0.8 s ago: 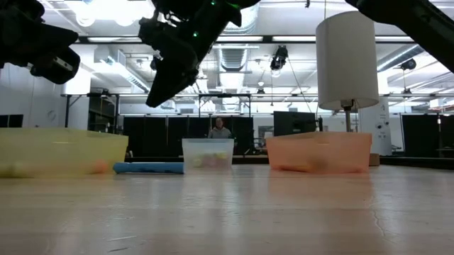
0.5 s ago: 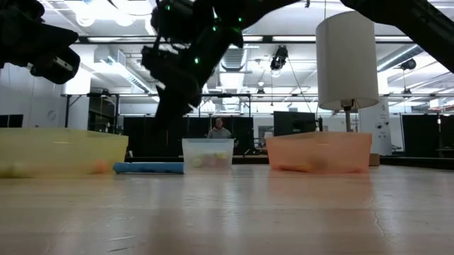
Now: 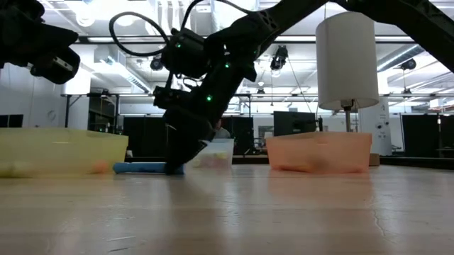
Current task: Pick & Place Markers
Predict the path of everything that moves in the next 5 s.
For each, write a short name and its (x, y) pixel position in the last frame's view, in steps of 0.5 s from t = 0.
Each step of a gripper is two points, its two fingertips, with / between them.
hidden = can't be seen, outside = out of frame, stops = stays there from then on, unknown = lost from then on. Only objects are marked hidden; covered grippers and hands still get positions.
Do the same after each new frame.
blue marker: (148, 168) (145, 141) (175, 138) (205, 135) (210, 145) (211, 155) (206, 160) stops
robot's right gripper: (167, 175)/(171, 173) (164, 145)/(166, 145) (184, 103)/(187, 103) (210, 129)/(213, 129) (214, 151)/(219, 152) (205, 139)/(217, 140) (195, 124)/(196, 124) (155, 85)/(155, 85) (245, 35)/(245, 35) (319, 12)/(319, 12) (342, 5)/(342, 6)

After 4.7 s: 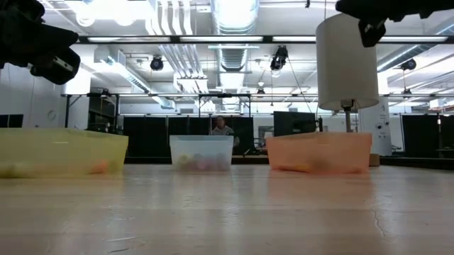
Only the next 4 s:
robot's right gripper: (335, 6)/(334, 7) (341, 7)/(341, 7) (346, 34)/(345, 34) (372, 85)/(372, 85) stops

